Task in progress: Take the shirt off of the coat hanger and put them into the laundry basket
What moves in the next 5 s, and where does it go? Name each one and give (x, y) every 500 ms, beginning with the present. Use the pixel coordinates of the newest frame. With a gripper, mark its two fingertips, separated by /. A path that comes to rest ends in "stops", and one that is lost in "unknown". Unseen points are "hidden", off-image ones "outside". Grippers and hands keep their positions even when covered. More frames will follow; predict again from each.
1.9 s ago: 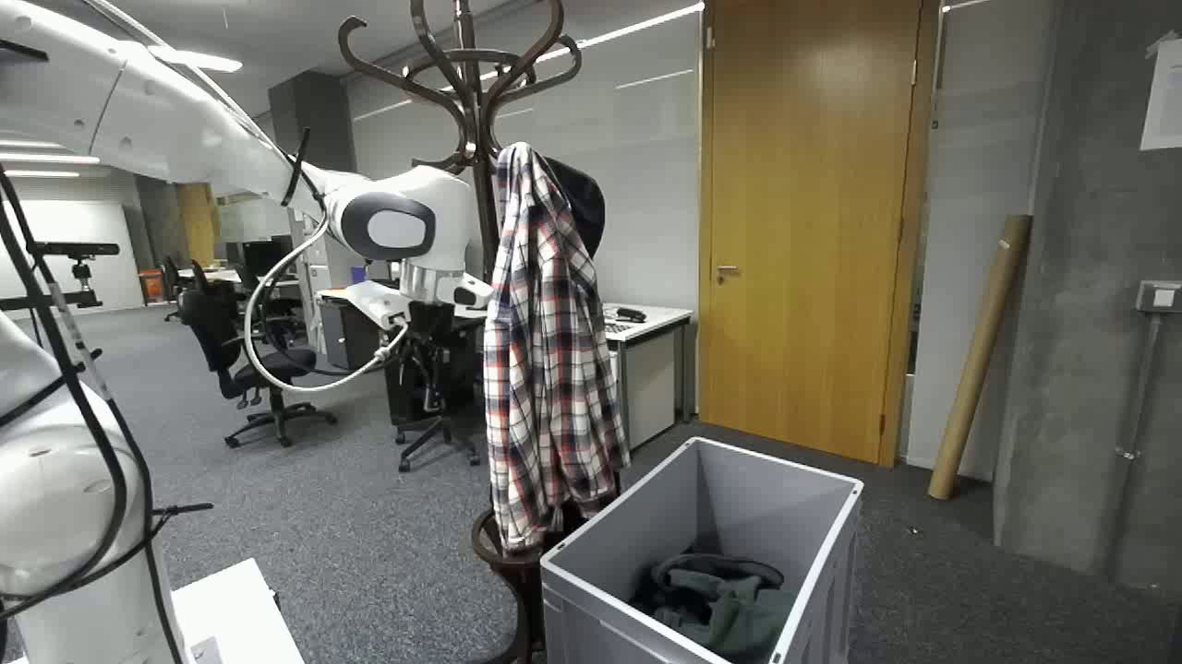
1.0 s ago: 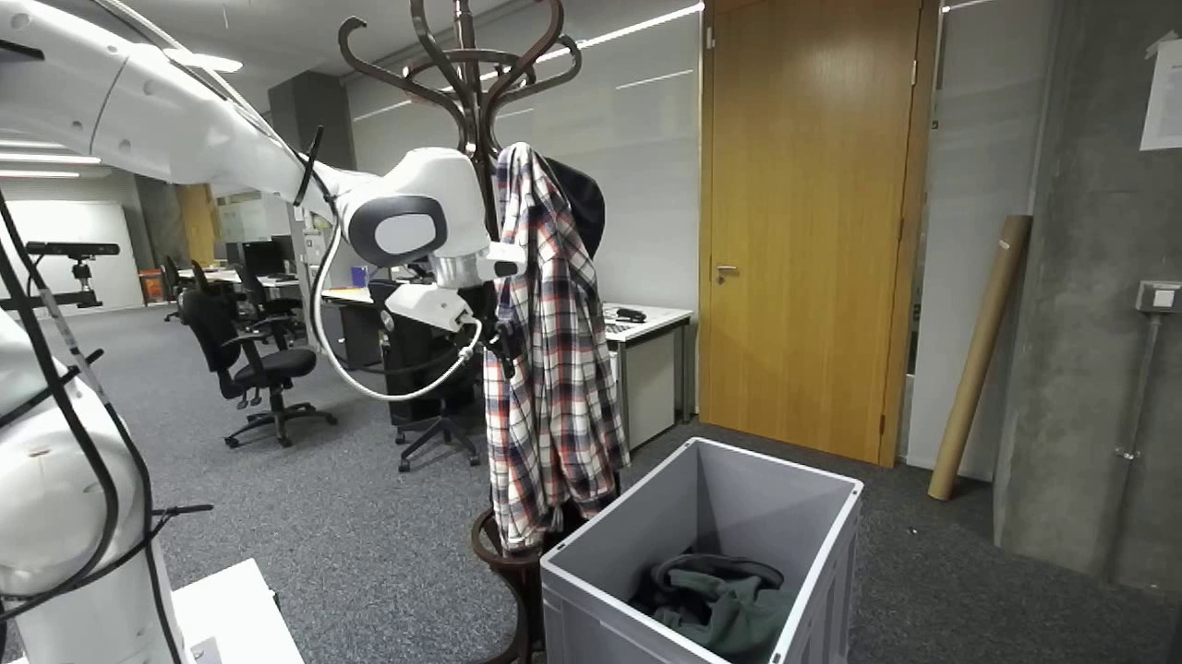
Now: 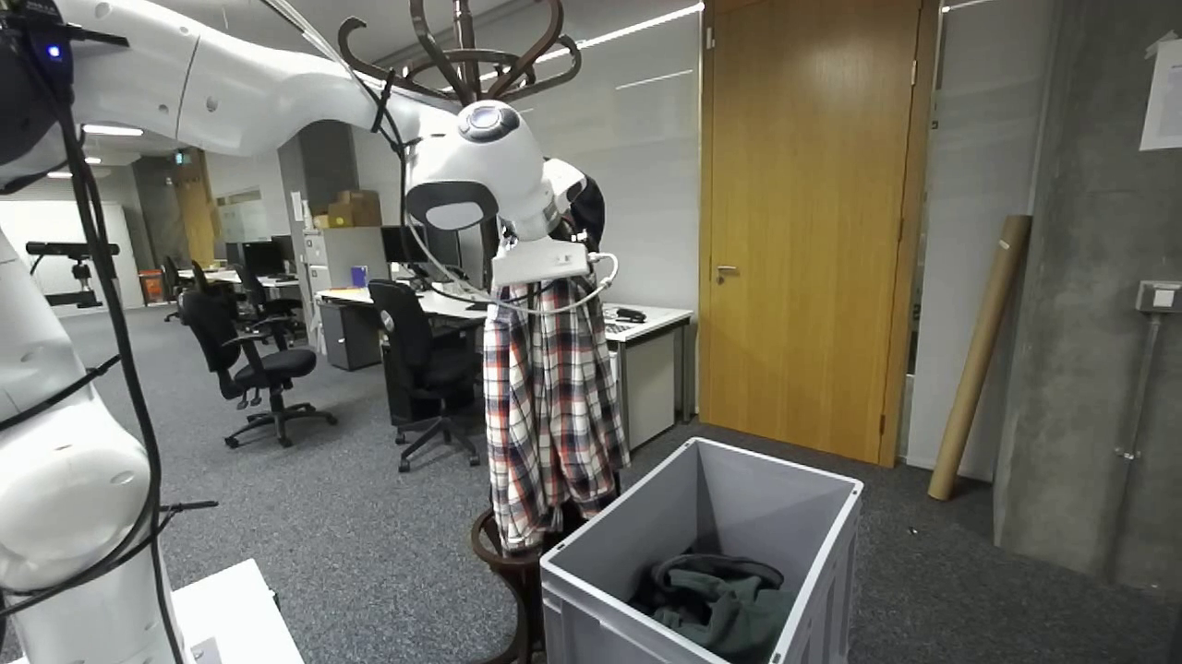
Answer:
gripper: (588, 274)/(541, 282) (589, 264)/(542, 273) (592, 241)/(546, 252) (588, 211)/(544, 227) (588, 213)/(547, 230) (591, 203)/(553, 220) (579, 170)/(543, 191) (581, 163)/(546, 186) (610, 174)/(571, 196) (600, 171)/(557, 184) (578, 173)/(533, 181)

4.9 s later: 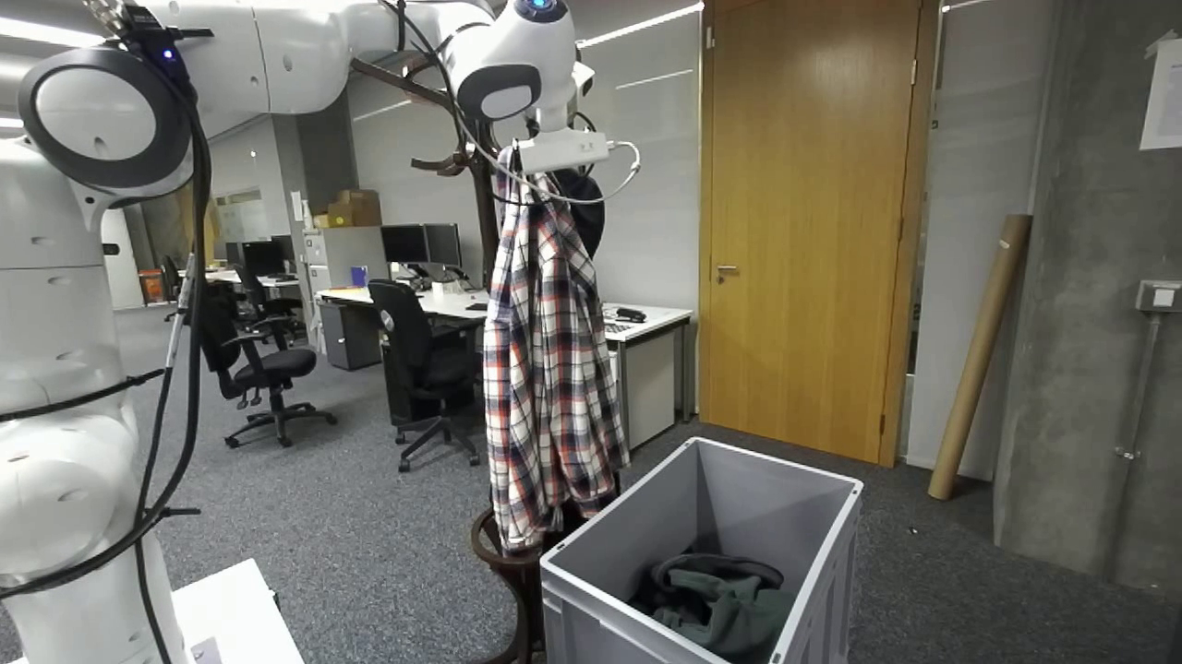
plaid shirt: (549, 365) (549, 365) (549, 365) (549, 365) (549, 365) (553, 364) (573, 356) (601, 343) (673, 350) (725, 402) (733, 459)
gripper: (579, 174)/(535, 182) (570, 163)/(526, 170) (557, 173)/(515, 179) (546, 179)/(510, 188) (533, 184)/(519, 189) (536, 185)/(532, 186) (567, 158)/(563, 159) (605, 115)/(601, 116) (687, 106)/(682, 108) (758, 141)/(753, 144) (761, 239)/(756, 241)

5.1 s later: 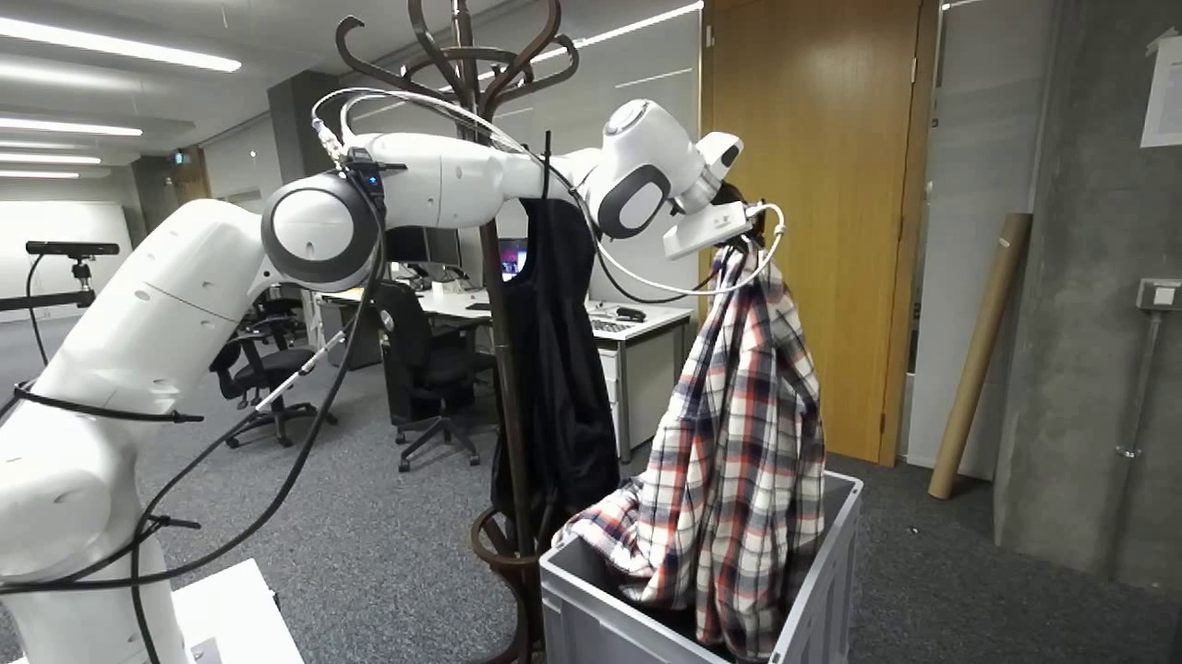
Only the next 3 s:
plaid shirt: (730, 470) (696, 570) stops
gripper: (761, 246)/(750, 250) (765, 198)/(729, 217) (764, 170)/(720, 203) (738, 165)/(692, 203) (689, 131)/(638, 169) (594, 66)/(543, 102) (555, 94)/(512, 108)

